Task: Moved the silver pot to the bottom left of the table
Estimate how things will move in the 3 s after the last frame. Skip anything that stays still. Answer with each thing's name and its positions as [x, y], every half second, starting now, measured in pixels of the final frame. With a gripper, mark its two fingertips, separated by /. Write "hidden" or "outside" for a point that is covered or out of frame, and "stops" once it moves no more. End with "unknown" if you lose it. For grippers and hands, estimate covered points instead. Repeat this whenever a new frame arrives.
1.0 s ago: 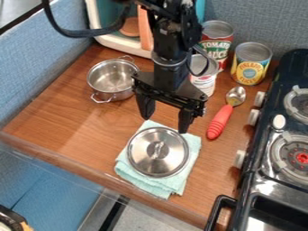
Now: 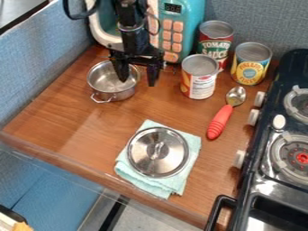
silver pot: [113, 81] [114, 81] [118, 83] [104, 93] [78, 108] [66, 121] [64, 124]
robot gripper: [123, 81]/[152, 86] [131, 88]/[155, 96] [136, 90]/[147, 96] [123, 97]/[131, 102] [98, 108]/[106, 112] [88, 127]/[97, 130] [84, 120]/[109, 123]

